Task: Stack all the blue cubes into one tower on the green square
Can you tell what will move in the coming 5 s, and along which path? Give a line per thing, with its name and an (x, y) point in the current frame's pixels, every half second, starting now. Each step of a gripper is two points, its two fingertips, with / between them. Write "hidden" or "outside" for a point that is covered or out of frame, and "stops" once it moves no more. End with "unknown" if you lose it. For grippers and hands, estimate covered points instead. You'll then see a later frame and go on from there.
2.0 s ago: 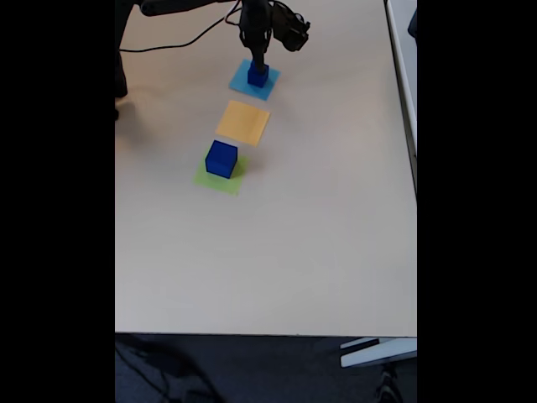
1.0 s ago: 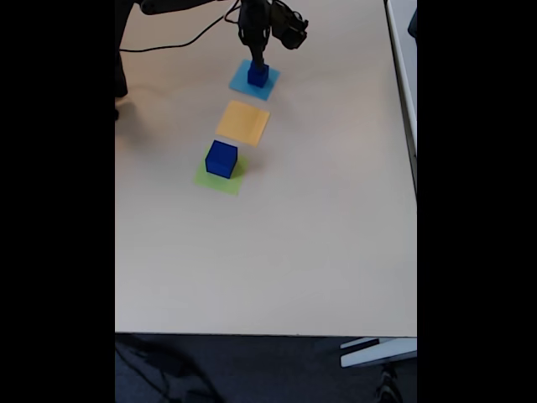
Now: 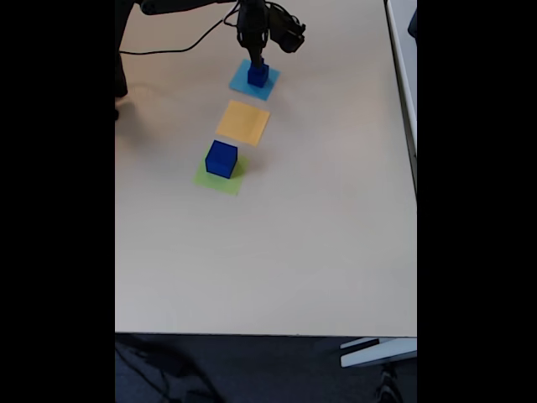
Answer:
tiny blue cube: (258, 59) (258, 59) (258, 59) hidden hidden hidden hidden hidden (225, 151) stops
gripper: (262, 56)/(260, 66) (260, 58)/(259, 63) (260, 59)/(260, 61) (257, 61)/(257, 63) (263, 75)/(262, 77) (239, 119)/(238, 122) (225, 139)/(224, 141) (220, 144)/(219, 146) (224, 147)/(223, 149) (224, 147)/(222, 151) (232, 141)/(228, 151)

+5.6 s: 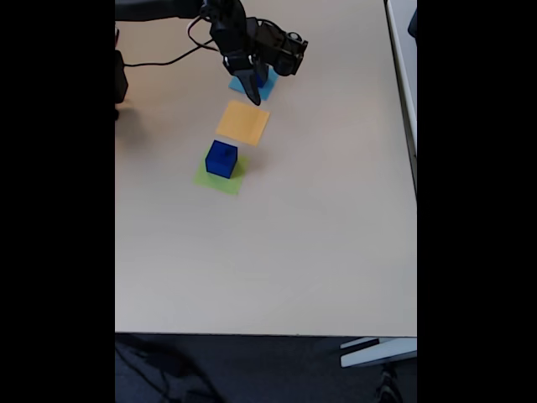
small blue cube: hidden hidden hidden (258, 63) (258, 63) (258, 62) (259, 60) (263, 63) (260, 84) (251, 103) (247, 111)
gripper: (266, 84)/(261, 103) (284, 41)/(279, 60) (268, 36)/(257, 57) (265, 51)/(254, 71) (266, 54)/(256, 74) (264, 56)/(257, 71) (264, 57)/(261, 63) (266, 62)/(263, 68) (265, 82)/(262, 88) (255, 99)/(252, 105) (249, 109)/(246, 115)

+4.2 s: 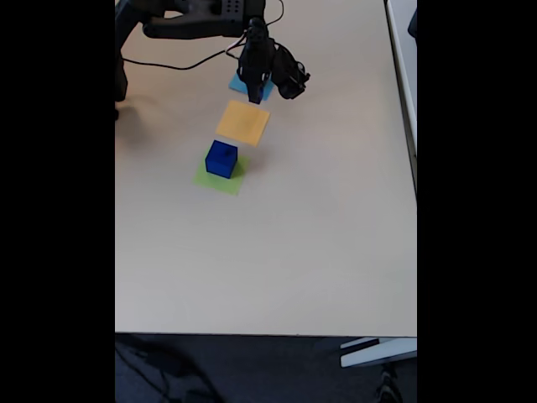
small blue cube: (256, 97) (248, 107) (246, 114) (245, 115) (245, 117) (246, 118) (246, 118) (246, 118) (246, 118) hidden hidden
gripper: (260, 92)/(257, 99) (251, 103)/(249, 109) (250, 110)/(248, 116) (249, 112)/(246, 118) (248, 112)/(244, 123) (266, 106)/(263, 124) (284, 75)/(280, 96) (278, 71)/(272, 93) (267, 101)/(261, 121) (247, 122)/(240, 139) (234, 136)/(227, 152)

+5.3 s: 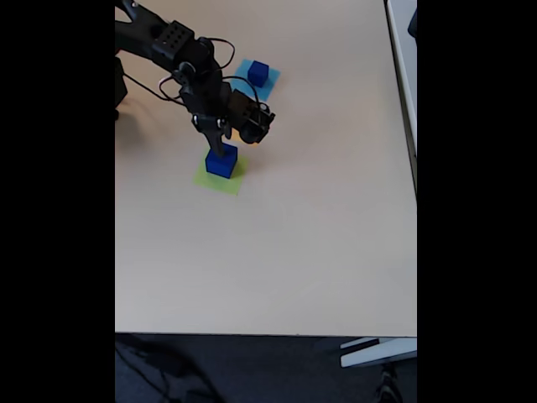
tiny blue cube: (227, 152) (227, 152) (227, 151) (227, 149) (227, 149) (227, 147) (238, 134) (250, 120) (253, 115) stops
gripper: (230, 140)/(224, 154) (228, 144)/(223, 158) (228, 143)/(223, 157) (229, 145)/(227, 149) (229, 145)/(228, 147) (230, 144)/(229, 146) (242, 131)/(241, 133) (255, 116)/(255, 118) (257, 111)/(256, 113) stops

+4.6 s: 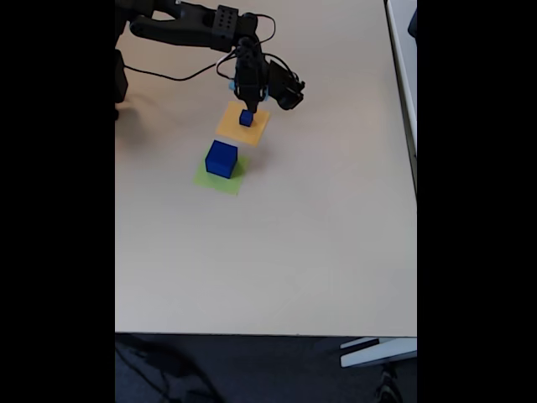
gripper: (257, 107)/(256, 109) (255, 110)/(255, 112) (254, 112)/(253, 114) (255, 112)/(254, 117) (255, 112)/(253, 119) (255, 102)/(254, 112) (256, 67)/(252, 83) (261, 52)/(255, 78) (265, 50)/(254, 75) (266, 55)/(255, 80) (265, 67)/(255, 90)

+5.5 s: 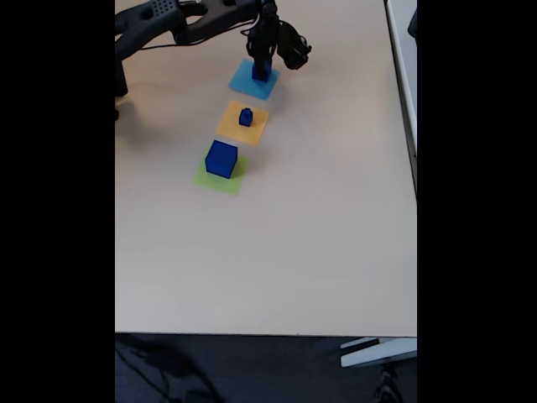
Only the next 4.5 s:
medium blue cube: (262, 70) (259, 69) (249, 70) (233, 96) (227, 119) (223, 134) (220, 142) stops
gripper: (267, 68)/(263, 77) (264, 66)/(260, 76) (252, 67)/(249, 78) (236, 92)/(231, 103) (235, 115)/(230, 127) (229, 130)/(224, 142) (226, 137)/(220, 148) stops

